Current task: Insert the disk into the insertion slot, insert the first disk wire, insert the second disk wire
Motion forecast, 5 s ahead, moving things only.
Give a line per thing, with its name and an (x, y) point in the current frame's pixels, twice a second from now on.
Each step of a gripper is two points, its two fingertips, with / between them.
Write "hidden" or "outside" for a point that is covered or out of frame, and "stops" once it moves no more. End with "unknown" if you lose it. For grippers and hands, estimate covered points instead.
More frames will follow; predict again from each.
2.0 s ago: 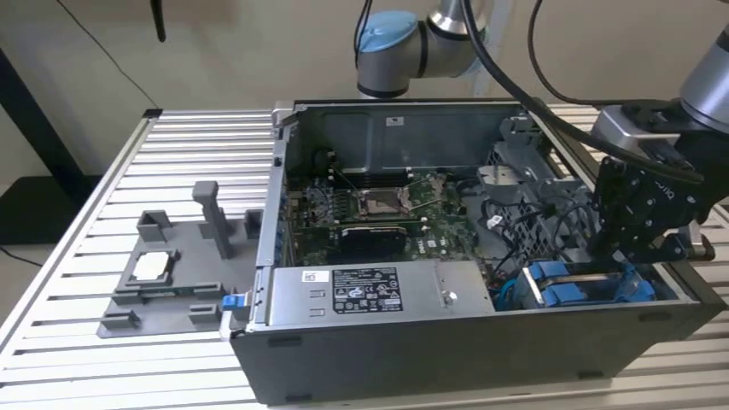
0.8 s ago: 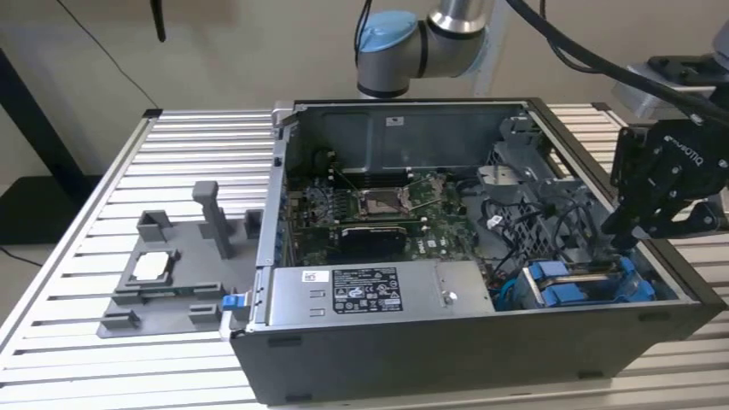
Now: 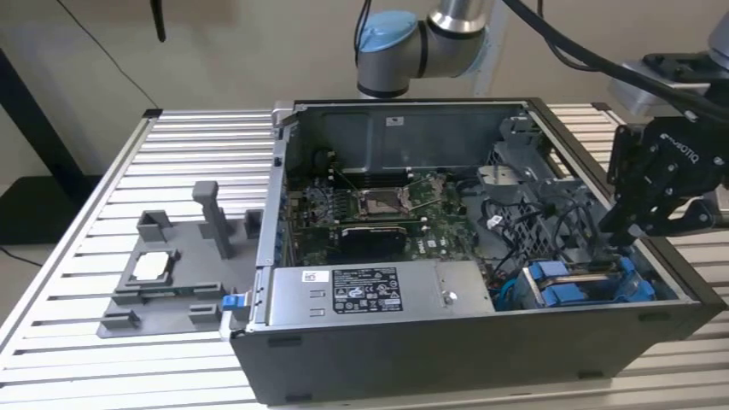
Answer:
gripper: (608, 231)/(617, 244) (601, 229)/(609, 242) (600, 224)/(608, 237) (603, 218)/(612, 230) (601, 217)/(610, 230) (590, 213)/(598, 226) (580, 207)/(587, 219) (567, 199)/(574, 211) (557, 195)/(564, 207) (556, 199)/(563, 210) (553, 200)/(561, 210)

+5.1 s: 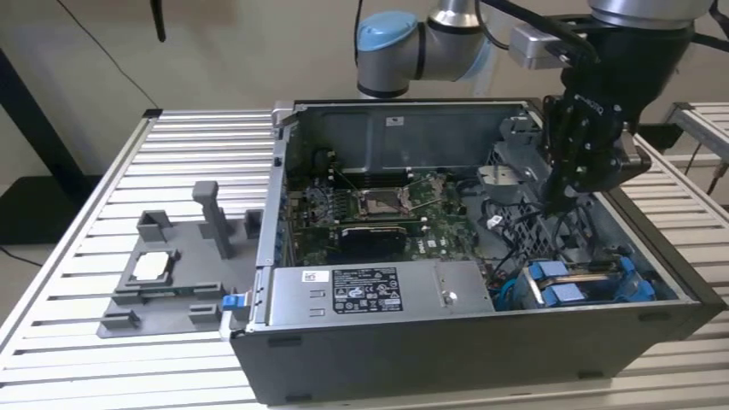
gripper: (553, 199)/(560, 210) (549, 198)/(557, 208) (546, 200)/(554, 210) (543, 202)/(551, 212) (540, 205)/(549, 215) (537, 207)/(545, 217) stops

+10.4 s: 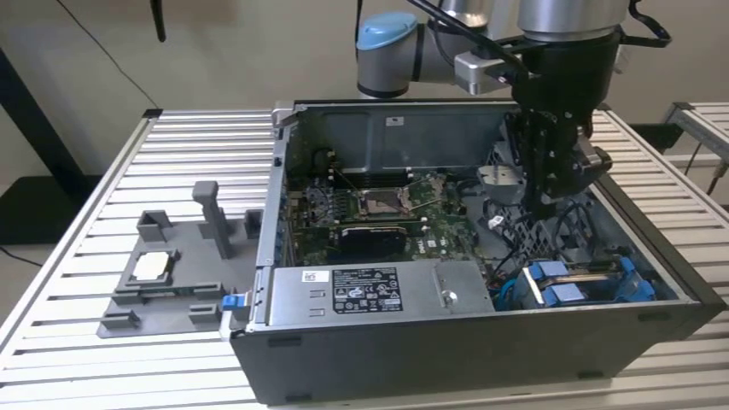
gripper: (534, 210)/(542, 217) (537, 209)/(545, 217) (537, 210)/(545, 217) (541, 213)/(543, 216) (541, 215)/(544, 218) (539, 211)/(550, 222) (536, 210)/(552, 225) (536, 210)/(552, 225) (539, 214)/(550, 223) (543, 218)/(548, 222) (549, 224)/(554, 228)

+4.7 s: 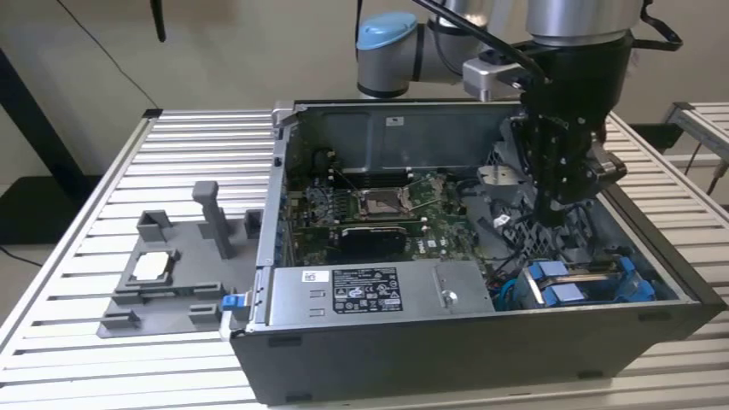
gripper: (545, 219)/(550, 224) (551, 227)/(555, 231) (555, 232)/(558, 235) (554, 232)/(558, 236) (551, 230)/(558, 238) (546, 225)/(554, 233) (547, 226)/(554, 234) (548, 228)/(552, 231) (555, 232)/(558, 236) (558, 239)/(561, 243) (559, 245)/(562, 249)

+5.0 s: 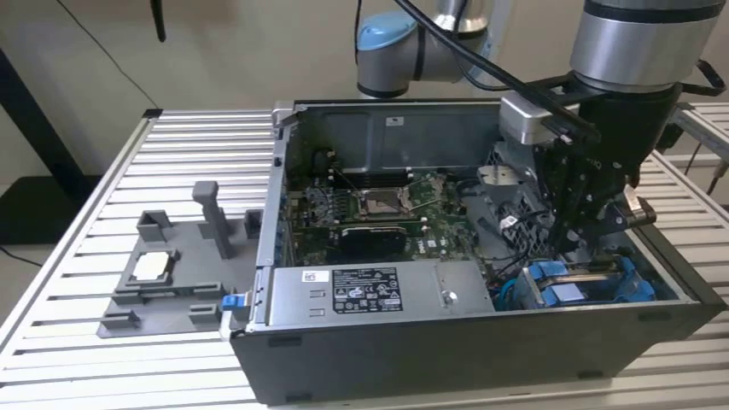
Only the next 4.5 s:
gripper: (559, 245)/(562, 249) (563, 250)/(566, 254) (567, 252)/(571, 256) (570, 252)/(573, 256) (569, 252)/(573, 255) (569, 252)/(572, 255) (564, 251)/(567, 255) (567, 251)/(570, 255) (571, 253)/(574, 257) (573, 255)/(576, 258)

